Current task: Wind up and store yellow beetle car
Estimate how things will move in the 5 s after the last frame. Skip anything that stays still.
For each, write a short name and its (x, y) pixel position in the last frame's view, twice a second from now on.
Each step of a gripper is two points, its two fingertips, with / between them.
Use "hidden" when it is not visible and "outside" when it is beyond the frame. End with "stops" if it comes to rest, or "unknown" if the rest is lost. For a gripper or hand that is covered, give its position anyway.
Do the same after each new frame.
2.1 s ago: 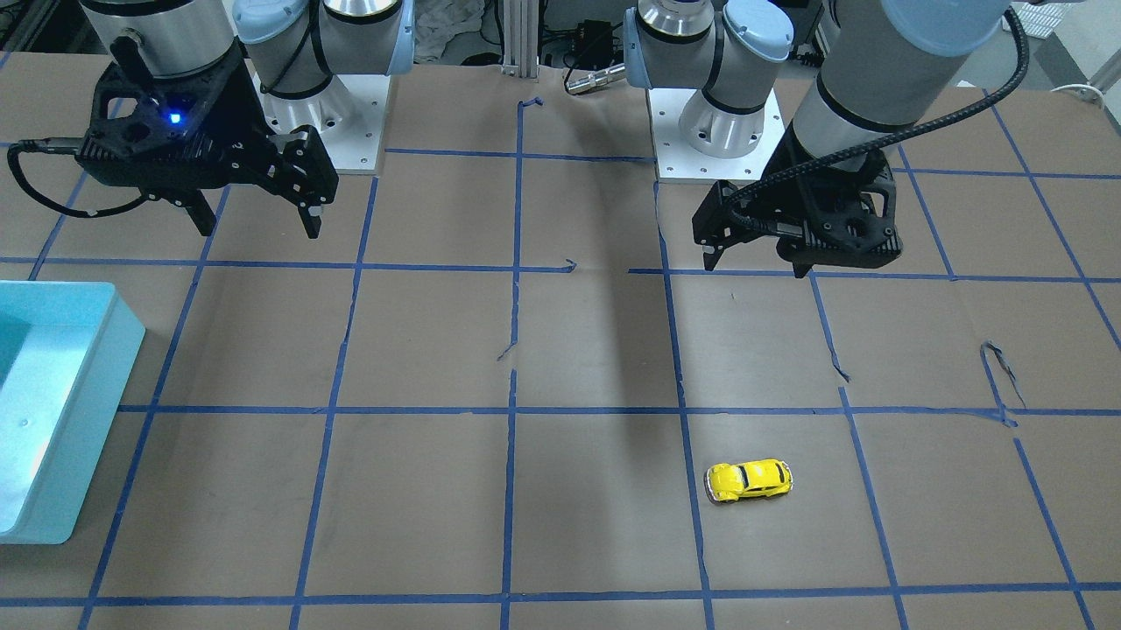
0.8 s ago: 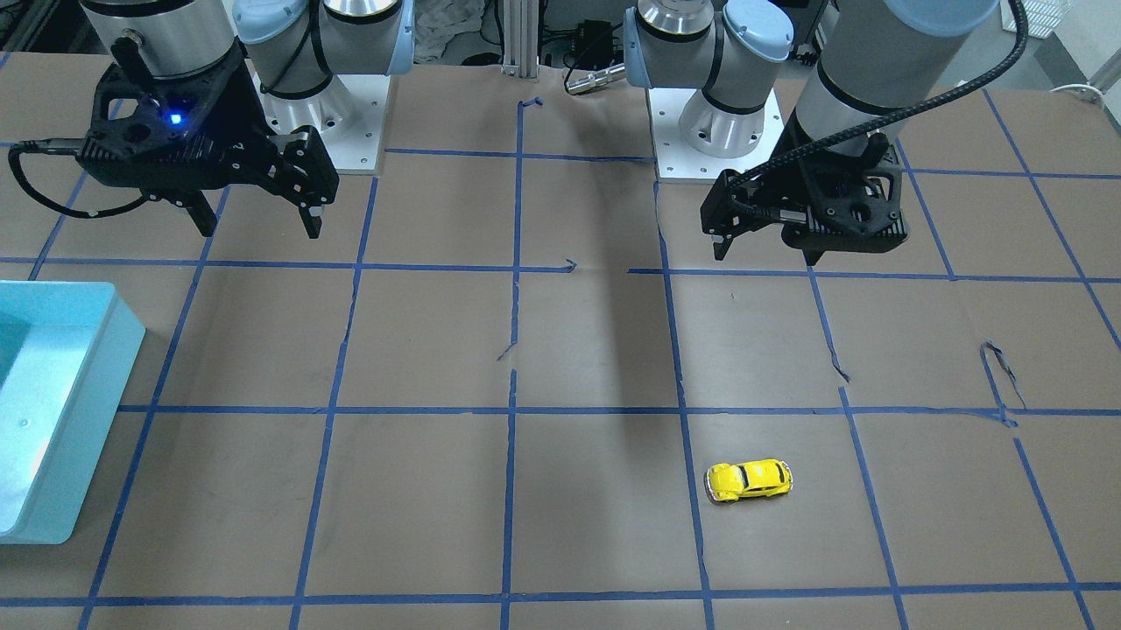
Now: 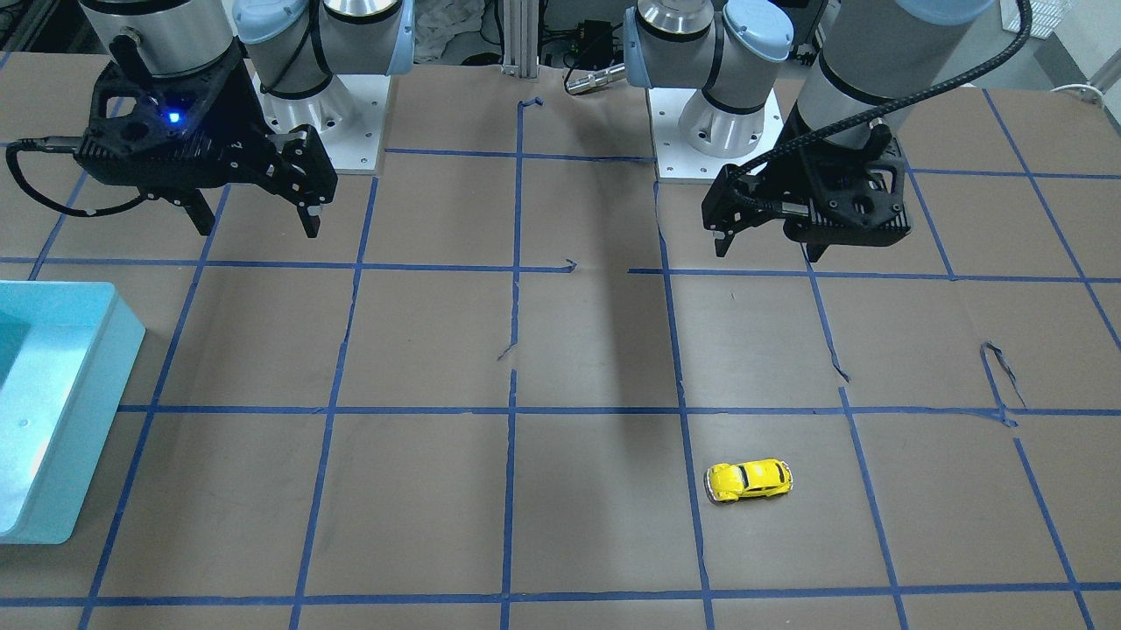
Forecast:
robot's left gripper: (805, 256)/(721, 252) (806, 256)/(723, 252) (811, 265)/(727, 261) (854, 296)/(780, 316) (833, 300)/(799, 354) (788, 337)/(787, 404) (771, 397)/(776, 464) (757, 420)/(764, 486) (754, 438)/(764, 503) (751, 449)/(760, 499) (745, 470)/(752, 502)

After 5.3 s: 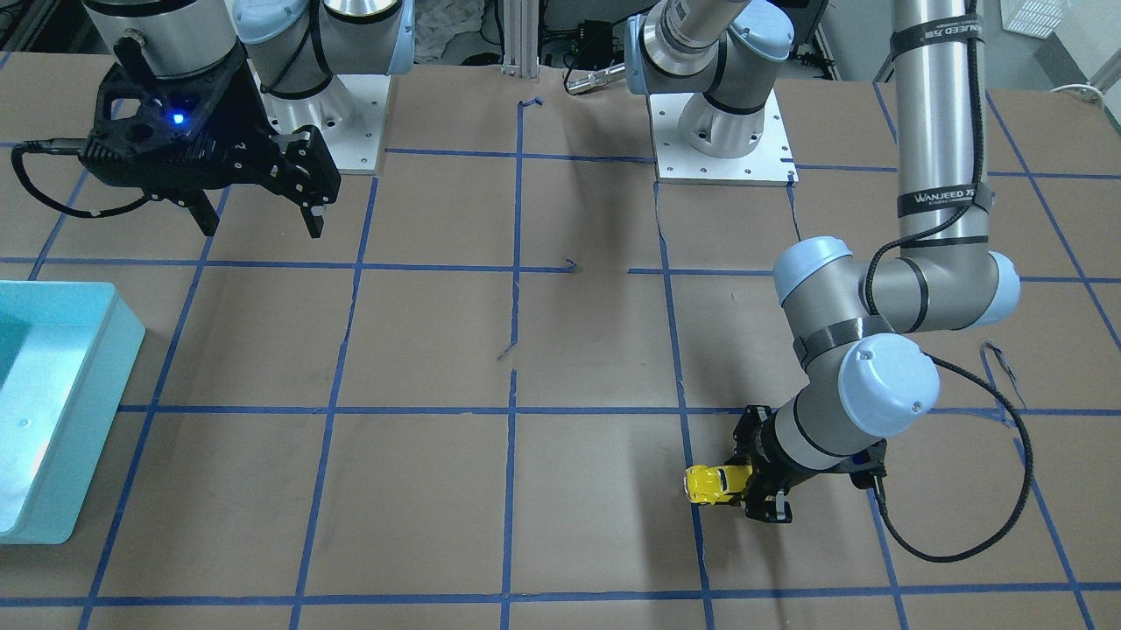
yellow beetle toy car: (725, 483) (711, 477) (696, 472) (687, 468) (700, 471) (726, 473) (741, 475) (742, 476) (742, 477) (683, 476) (536, 473)
robot's left gripper: (730, 468)/(735, 500) (697, 452)/(699, 484) (687, 449)/(689, 481) (691, 454)/(693, 486) (704, 457)/(707, 489) (728, 460)/(731, 491) (762, 460)/(765, 491) (777, 462)/(780, 493) (781, 463)/(785, 497) (786, 447)/(793, 513) (848, 437)/(835, 502)

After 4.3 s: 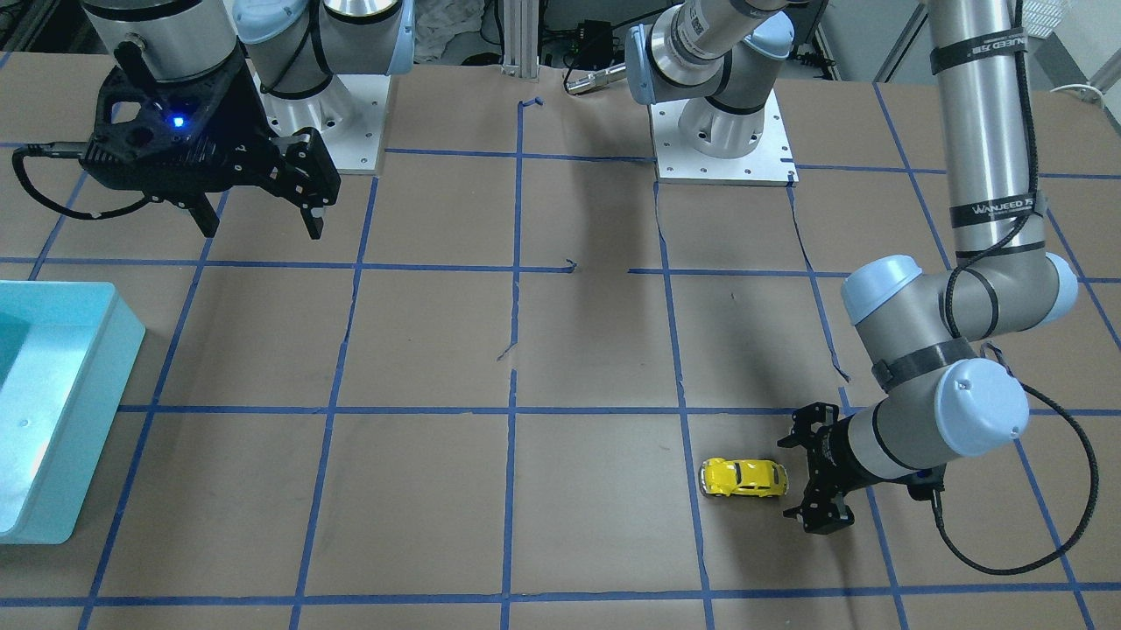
yellow beetle toy car: (743, 478) (595, 474) (447, 471) (348, 469) (317, 469) stops
robot's left gripper: (782, 449)/(788, 510) (812, 445)/(814, 512) (881, 417)/(845, 474) (886, 356)/(815, 385) (824, 294)/(742, 304) (797, 283)/(718, 285) (800, 272)/(721, 270) (813, 259)/(733, 256) (813, 256)/(733, 254) stops
robot's right gripper: (313, 233)/(218, 231) (313, 232)/(217, 231) (313, 233)/(217, 231) (312, 238)/(216, 236) (327, 279)/(237, 277) (349, 361)/(267, 361) (360, 412)/(283, 431) (363, 414)/(311, 468) (353, 410)/(339, 474) (330, 422)/(322, 486) (329, 434)/(317, 496)

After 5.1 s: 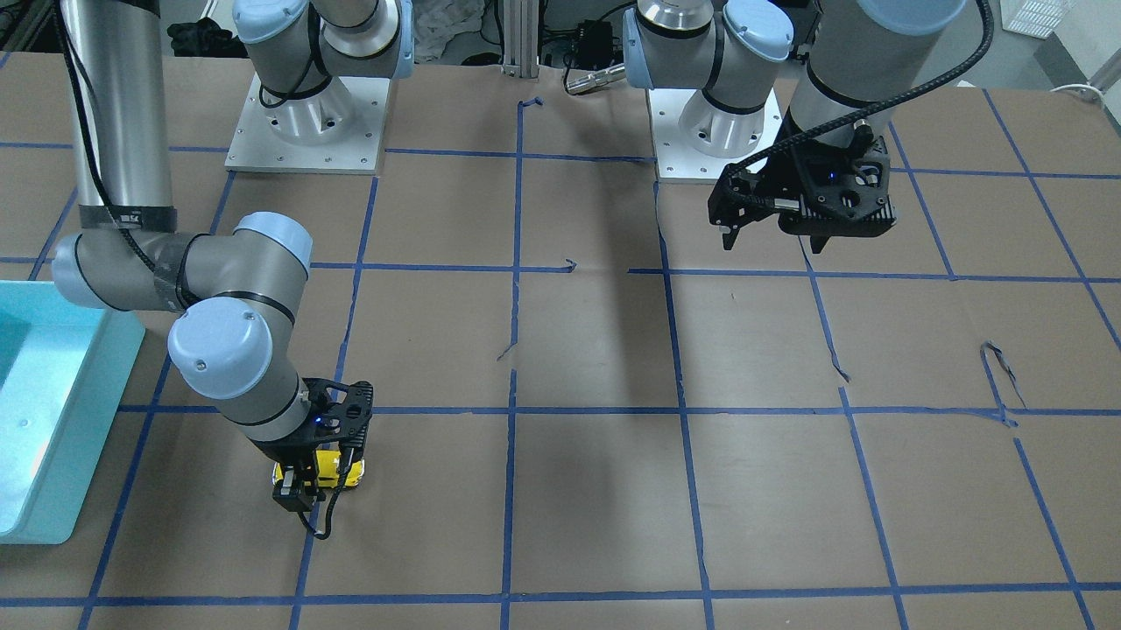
yellow beetle toy car: (317, 469) (315, 475) (195, 467) (77, 449) (12, 406) (18, 394) (23, 399) (23, 408) stops
robot's right gripper: (330, 437)/(317, 497) (327, 458)/(320, 489) (260, 479)/(247, 515) (55, 433)/(34, 471) outside (20, 379)/(9, 410) (31, 383)/(22, 413) (26, 365)/(5, 424) outside outside (15, 199)/outside

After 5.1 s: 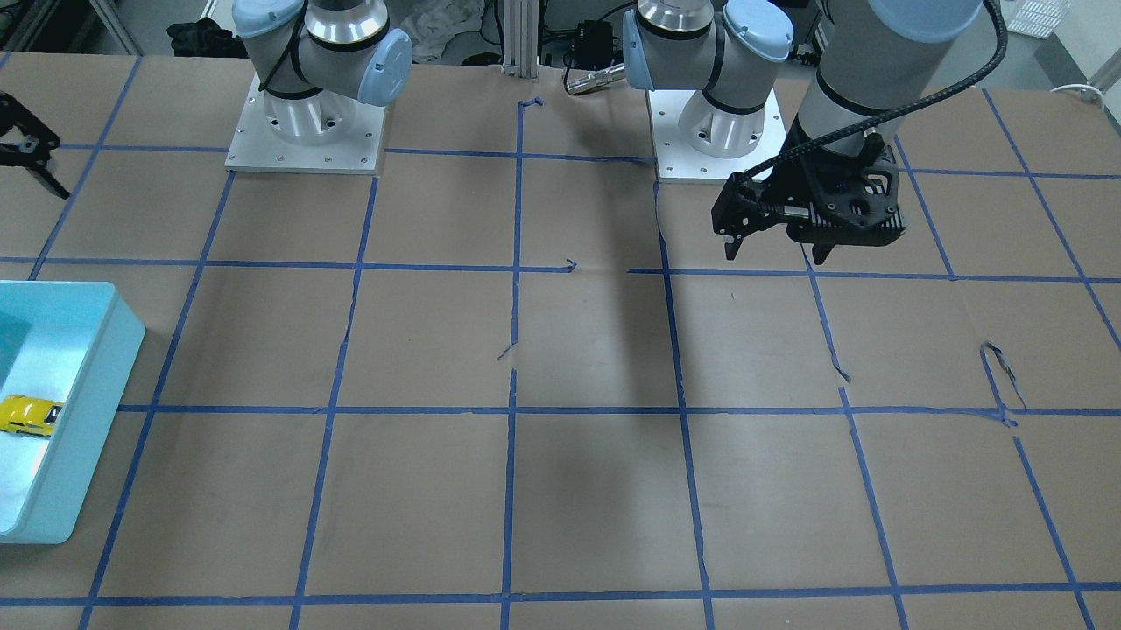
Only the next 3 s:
robot's right gripper: (54, 199)/outside (232, 185)/(145, 238) (337, 179)/(242, 206) (340, 187)/(244, 194) (331, 198)/(237, 201) (294, 221)/(195, 213) (319, 253)/(221, 249)

